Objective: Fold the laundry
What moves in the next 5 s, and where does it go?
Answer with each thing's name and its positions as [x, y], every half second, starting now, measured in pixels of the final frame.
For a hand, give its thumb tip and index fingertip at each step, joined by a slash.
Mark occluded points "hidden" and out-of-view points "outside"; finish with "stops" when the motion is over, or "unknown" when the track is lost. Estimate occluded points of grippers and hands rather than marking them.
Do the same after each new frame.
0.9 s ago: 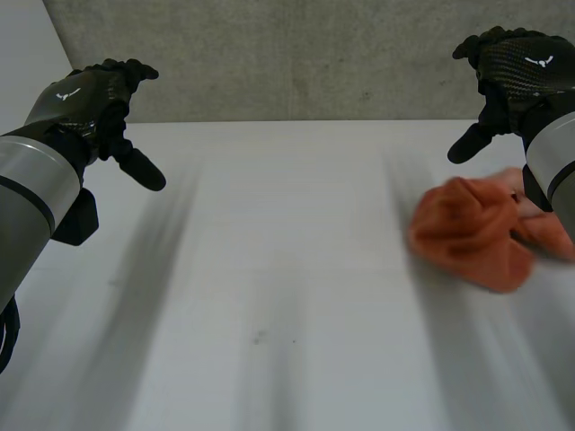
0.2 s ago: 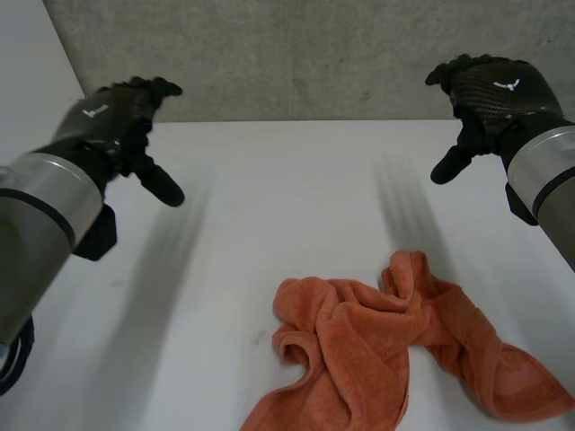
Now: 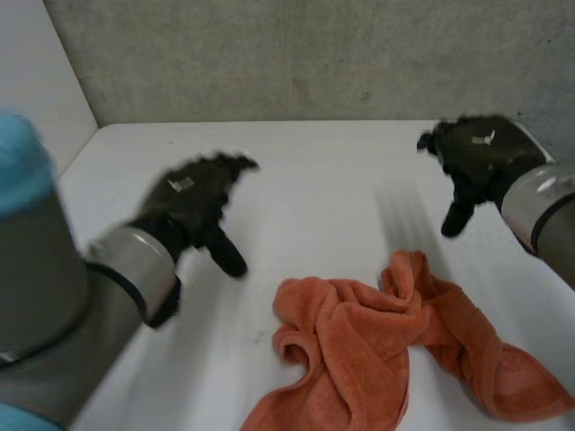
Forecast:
orange towel: [388, 352] [386, 350] [319, 56] [304, 182] [293, 282] [297, 272] [308, 229] [319, 186] [332, 232] [341, 235] [341, 235]
left robot hand: [241, 271]/[255, 165] [279, 334]/[284, 286] [194, 43]/[187, 13] [213, 176]/[214, 122] [226, 284]/[237, 214] [216, 285]/[232, 230] [194, 244]/[204, 201] [171, 203]/[175, 172] [172, 239]/[180, 205] [171, 251]/[181, 215] [171, 254]/[181, 218]
right robot hand: [447, 232]/[420, 145] [404, 306]/[376, 270] [426, 43]/[433, 13] [410, 178]/[399, 129] [405, 285]/[375, 220] [433, 276]/[393, 210] [431, 248]/[404, 198] [429, 220]/[415, 186] [443, 268]/[420, 211] [470, 264]/[442, 221] [474, 264]/[456, 234]

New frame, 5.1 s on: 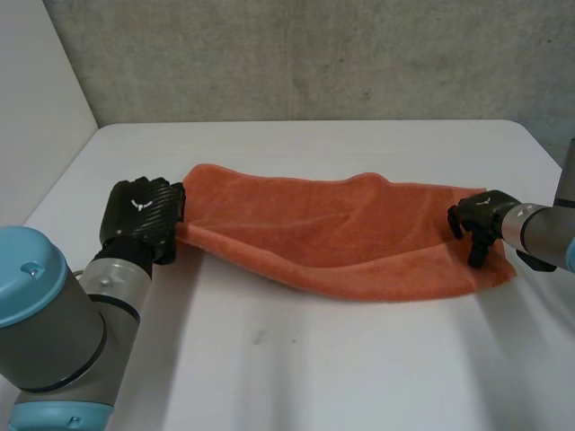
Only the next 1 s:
right robot hand: [474, 264]/[458, 236] [477, 267]/[465, 243] [489, 255]/[471, 222]

